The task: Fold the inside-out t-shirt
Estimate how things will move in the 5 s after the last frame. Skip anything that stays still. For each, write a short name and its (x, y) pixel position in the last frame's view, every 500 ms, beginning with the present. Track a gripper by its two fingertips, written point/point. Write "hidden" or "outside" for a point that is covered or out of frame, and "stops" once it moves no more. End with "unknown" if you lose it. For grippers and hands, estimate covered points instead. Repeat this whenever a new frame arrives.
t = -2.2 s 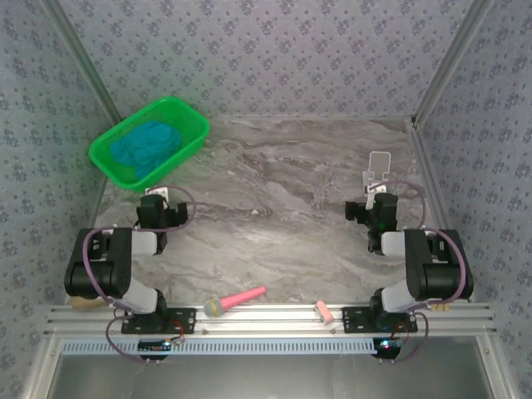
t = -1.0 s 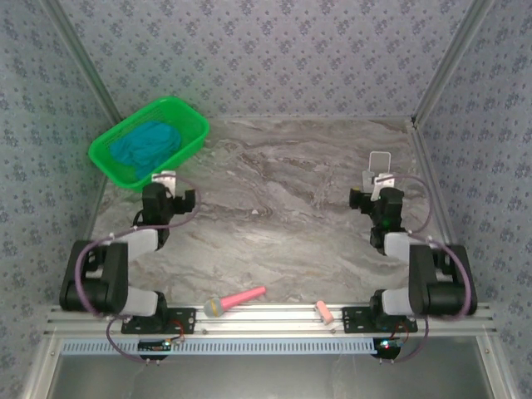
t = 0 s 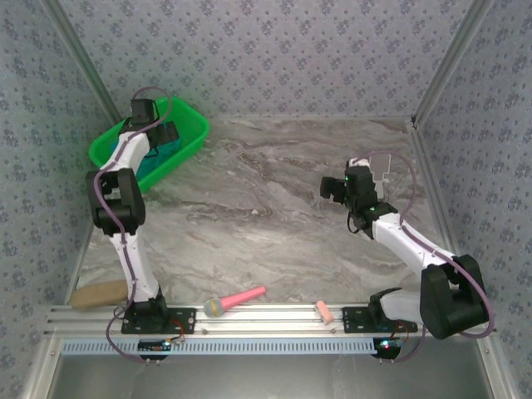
teal t-shirt: (147, 147) (157, 138) (219, 97) (279, 186) (278, 186) (278, 174) (272, 185) (272, 186) (268, 176) (260, 178) (258, 173)
robot's left gripper: (144, 143)/(170, 134) (160, 130)/(160, 130) (216, 83)/(220, 85) (213, 188)/(229, 191) (218, 193)/(234, 190) (226, 127)/(226, 127) (195, 208)/(216, 207) (188, 208)/(211, 201) (198, 190)/(199, 190) (147, 129)/(147, 129) (157, 133)/(157, 133)
robot's right gripper: (328, 181)/(357, 185) (324, 180)/(355, 182) (338, 173)/(369, 178) (322, 191)/(351, 193) (317, 195)/(333, 196) (325, 147)/(325, 147) (325, 214)/(344, 214) (310, 219)/(331, 219) (328, 211)/(328, 211) (370, 137)/(370, 138) (348, 141)/(349, 141)

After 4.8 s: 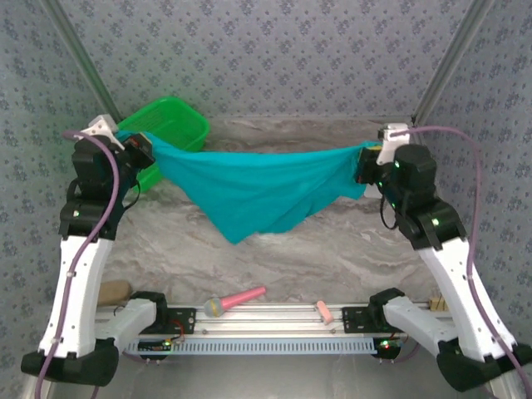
teal t-shirt: (255, 183) (263, 155) (278, 186) (278, 182) (276, 181) (275, 178) (272, 173) (274, 172) (293, 184) (294, 188) (295, 189)
robot's left gripper: (144, 138)/(144, 138) (172, 127)/(172, 127) (209, 173)/(209, 173) (231, 133)/(236, 133) (231, 169)/(243, 170) (278, 219)/(289, 226) (290, 209)/(301, 221) (274, 188)/(287, 198) (285, 196)/(299, 214) (303, 201)/(310, 212) (300, 214)/(310, 232)
robot's right gripper: (365, 149)/(365, 149) (340, 133)/(341, 133) (330, 216)/(331, 216) (321, 174)/(329, 175) (324, 214)/(339, 217) (316, 220)/(320, 221) (323, 181)/(324, 181) (330, 182)/(330, 182) (328, 175)/(328, 175) (326, 173)/(326, 173) (323, 175)/(323, 175)

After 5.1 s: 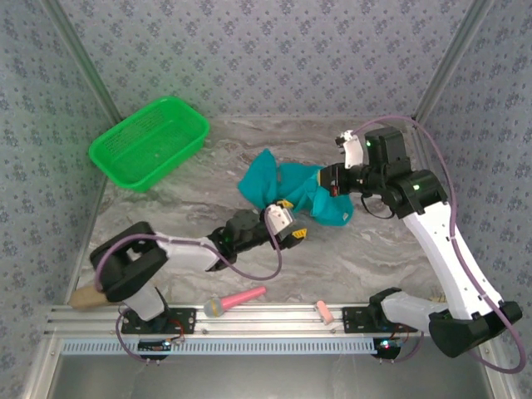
teal t-shirt: (295, 189) (299, 192) (288, 186) (282, 188) (282, 196) (283, 198) (288, 198) (282, 193) (271, 190) (254, 192) (249, 193)
robot's left gripper: (293, 207)/(305, 229) (297, 183)/(307, 202) (288, 164)/(288, 165) (267, 174)/(267, 174) (232, 199)/(249, 191) (264, 208)/(276, 237) (286, 211)/(287, 212) (270, 174)/(270, 174) (250, 185)/(251, 185) (206, 203)/(206, 202) (200, 206)/(200, 206)
robot's right gripper: (319, 177)/(319, 177) (305, 188)/(305, 188) (313, 204)/(329, 196) (282, 214)/(291, 196) (277, 200)/(277, 200) (280, 199)/(280, 199) (285, 197)/(289, 189) (296, 223)/(310, 205) (290, 162)/(291, 161) (286, 194)/(295, 178) (286, 207)/(283, 193)

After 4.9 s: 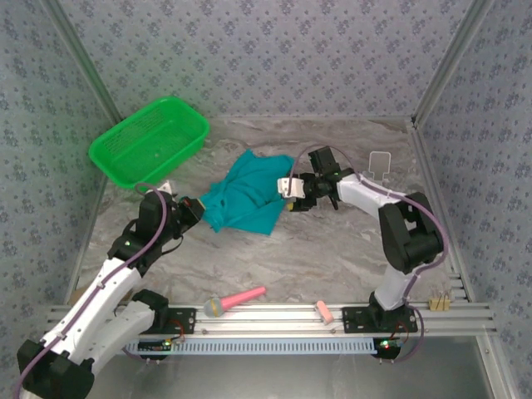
teal t-shirt: (249, 193) (251, 186) (254, 170) (268, 148) (252, 99) (265, 147) (278, 192) (275, 194) (267, 197) (268, 194) (270, 193)
robot's left gripper: (201, 205)/(201, 205) (190, 184)/(190, 184) (174, 112)/(175, 111) (197, 75)/(198, 75) (199, 33)/(200, 33) (186, 227)/(204, 210) (205, 200)/(217, 192) (210, 202)/(218, 198) (216, 175)/(220, 173) (225, 155)/(229, 154) (234, 157)/(238, 157)
robot's right gripper: (287, 206)/(286, 187) (293, 193)/(293, 193) (336, 122)/(336, 122) (344, 88)/(345, 88) (348, 72)/(348, 72) (313, 249)/(313, 235) (308, 203)/(325, 195) (307, 226)/(317, 226) (256, 242)/(270, 240) (313, 218)/(326, 221) (315, 230)/(325, 232)

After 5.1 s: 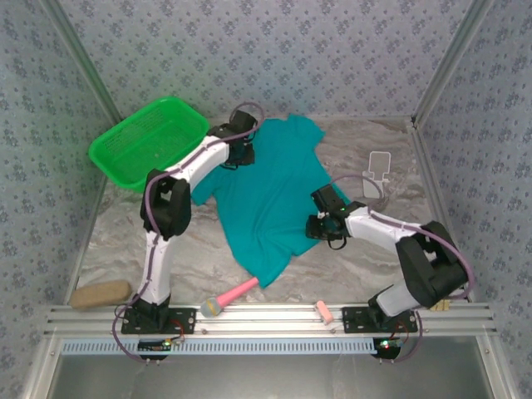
teal t-shirt: (270, 193) (269, 191) (270, 192) (274, 195) (279, 197) stops
robot's left gripper: (239, 160)/(243, 160) (253, 160)/(255, 160) (269, 153)/(276, 153) (293, 193)/(305, 202) (311, 231)/(316, 247) (320, 254)/(322, 266) (314, 254)/(317, 267) (312, 255)/(315, 270) (315, 252)/(318, 267) (322, 249)/(324, 260) (318, 258)/(319, 262)
robot's right gripper: (311, 232)/(319, 233) (302, 250)/(302, 250) (317, 225)/(330, 229) (345, 232)/(345, 232) (365, 219)/(375, 230) (351, 240)/(359, 249) (344, 258)/(344, 259) (336, 249)/(341, 255) (341, 240)/(341, 240) stops

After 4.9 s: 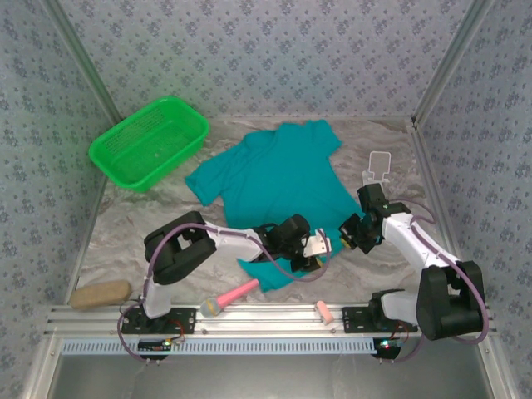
robot's left gripper: (318, 255)/(320, 264) (317, 253)/(317, 253) (309, 242)/(309, 242) (311, 244)/(312, 244) (313, 237)/(317, 243) (308, 204)/(309, 205) (301, 188)/(301, 188) (256, 146)/(256, 146) (214, 197)/(224, 195) (268, 191)/(279, 197) (267, 192)/(267, 192)
robot's right gripper: (344, 242)/(344, 242) (341, 236)/(349, 244) (326, 241)/(336, 253) (320, 239)/(321, 239) (320, 228)/(320, 228) (308, 233)/(321, 237) (289, 225)/(308, 217) (300, 196)/(300, 196) (314, 210)/(318, 207) (292, 218)/(301, 205) (306, 196)/(306, 195)

